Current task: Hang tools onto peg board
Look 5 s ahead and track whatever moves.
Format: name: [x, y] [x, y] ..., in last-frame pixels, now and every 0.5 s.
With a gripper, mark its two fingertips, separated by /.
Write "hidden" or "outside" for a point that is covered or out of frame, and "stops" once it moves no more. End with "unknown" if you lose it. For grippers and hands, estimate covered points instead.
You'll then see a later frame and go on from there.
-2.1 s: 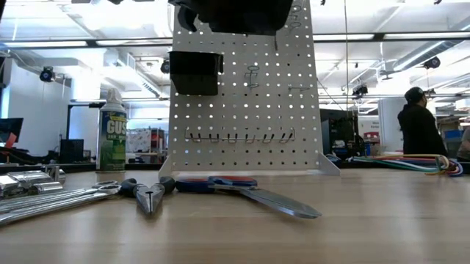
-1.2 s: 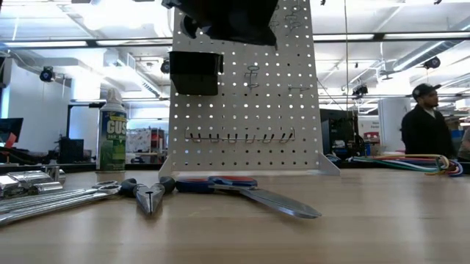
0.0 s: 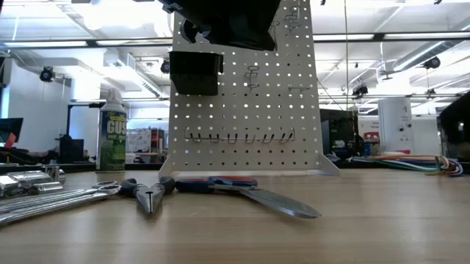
red-handled screwdriver: [299, 2] [299, 6] [302, 10] [298, 13] stops
robot's left gripper: [263, 45]/[270, 45] [264, 45]/[270, 45] [261, 51]/[268, 51] [261, 51]/[268, 51] [261, 52]/[268, 52] [258, 56]/[265, 56] [239, 47]/[245, 49] [208, 19]/[214, 18] outside [206, 19]/[209, 14] [190, 70]/[193, 66]
robot's right gripper: outside outside outside outside outside outside outside outside [316, 2]/[313, 8] [336, 49]/[332, 53] [337, 72]/[335, 77]

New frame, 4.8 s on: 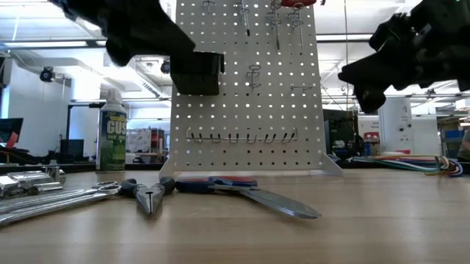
blue and red scissors: [242, 194] [242, 194] [242, 194] [242, 194] [242, 194] [242, 194] [242, 194] [242, 194] [242, 194] [243, 194] [254, 193]
robot's left gripper: [189, 53]/[192, 49] [189, 106]/[192, 103] [181, 135]/[185, 132] [180, 149]/[183, 147] [161, 168]/[163, 166] [147, 145]/[150, 145] [158, 147]/[161, 146] [173, 162]/[178, 164] [192, 172]/[196, 173] [192, 180]/[195, 182] [194, 181]/[197, 184]
robot's right gripper: [340, 72]/[338, 76] [325, 72]/[323, 77] [281, 106]/[282, 111] [261, 134]/[264, 140] [258, 130]/[261, 137] [273, 136]/[274, 139] [272, 133]/[275, 138] [267, 143]/[269, 147] [280, 134]/[283, 139] [241, 148]/[248, 154] [233, 187]/[241, 187]

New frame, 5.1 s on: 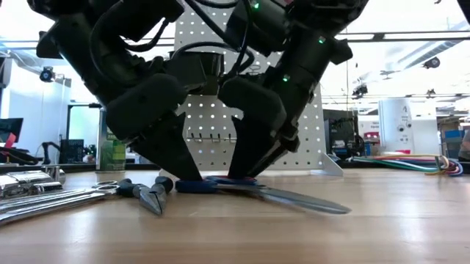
blue and red scissors: [257, 193] [308, 186] [304, 102] [304, 48] [301, 21] [292, 20] [292, 30] [296, 49] [301, 68] [305, 79] [310, 77]
robot's left gripper: [194, 182]/[198, 185] [198, 160]/[202, 161] [195, 95]/[198, 92] [194, 86]/[198, 84] [193, 87]/[197, 84] [192, 88]/[197, 84] stops
robot's right gripper: [233, 188]/[240, 189] [249, 180]/[249, 180] [271, 87]/[271, 87] [308, 26]/[308, 26] outside outside outside [295, 16]/[295, 16] [302, 41]/[305, 39] [308, 44]/[319, 42] [316, 40]/[329, 37]

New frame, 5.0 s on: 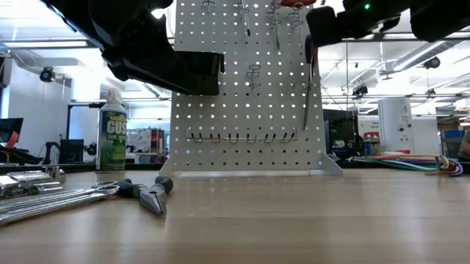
blue and red scissors: [310, 77] [311, 70] [307, 78] [304, 86] [303, 88] [303, 88] [301, 88] stops
robot's left gripper: [191, 90]/[195, 87] [191, 90]/[196, 86] [190, 91]/[195, 87] [190, 91]/[195, 88] [192, 84]/[197, 82] [211, 44]/[216, 40] [212, 40]/[218, 36] [213, 41]/[218, 36] [170, 77]/[172, 72] [121, 148]/[124, 146] [97, 183]/[96, 185]
robot's right gripper: [316, 40]/[329, 37] [315, 32]/[329, 29] [305, 45]/[314, 35] [311, 26]/[322, 19] [316, 11]/[318, 17] [310, 64]/[311, 65] [291, 74]/[292, 75] [290, 63]/[291, 63] [278, 63]/[279, 71] [230, 112]/[236, 125] [192, 150]/[201, 157]

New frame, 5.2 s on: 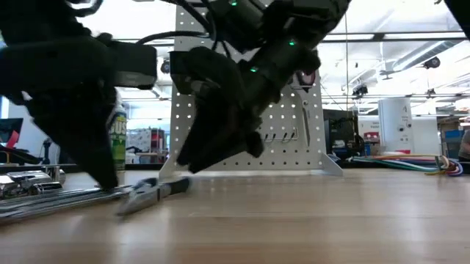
black-handled needle-nose pliers: [154, 194] [167, 193] [178, 191] [178, 191] [184, 185] [202, 148] [202, 109] [201, 85] [199, 69] [196, 65] [195, 66]
silver combination wrenches: [59, 202] [66, 202] [69, 202] [71, 202] [66, 201] [70, 199] stops
robot's left gripper: [114, 190]/[115, 192] [133, 189]/[133, 192] [140, 185]/[141, 188] [148, 170]/[149, 173] [154, 135]/[158, 136] [155, 132]/[160, 132] [185, 94]/[190, 90] [189, 62]/[194, 53] [184, 69]/[189, 68] [188, 97]/[194, 106] [182, 105]/[182, 106]
robot's right gripper: [180, 163]/[189, 170] [200, 177]/[208, 180] [220, 164]/[216, 162] [230, 179]/[218, 177] [232, 190]/[230, 190] [243, 148]/[243, 148] [241, 109]/[241, 109] [240, 89]/[240, 89] [238, 79]/[238, 79] [225, 69]/[225, 69] [225, 67]/[225, 67]

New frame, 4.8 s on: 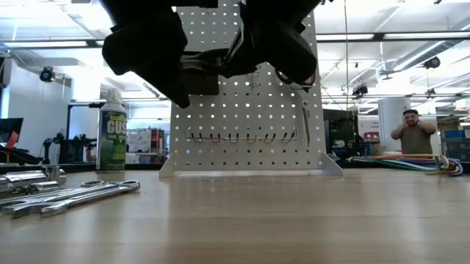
black-handled needle-nose pliers: [195, 66] [195, 66] [198, 81] [209, 95] [216, 102] [215, 100] [224, 83] [235, 63] [247, 43] [263, 41] [274, 39]
robot's left gripper: [185, 99]/[186, 105] [182, 94]/[182, 94] [181, 87]/[181, 87] [187, 76]/[187, 76] [188, 92]/[192, 88] [192, 121]/[197, 114] [200, 116]/[201, 116] [204, 108]/[205, 108] [230, 72]/[230, 71] [252, 66]/[253, 65] [267, 59]/[268, 58]
robot's right gripper: [225, 68]/[225, 68] [227, 69]/[227, 69] [234, 88]/[234, 88] [248, 110]/[248, 110] [248, 103]/[248, 103] [248, 98]/[247, 98] [249, 97]/[249, 96] [287, 75]/[287, 71] [330, 3]/[321, 22] outside/[292, 17] [287, 19]/[286, 21]

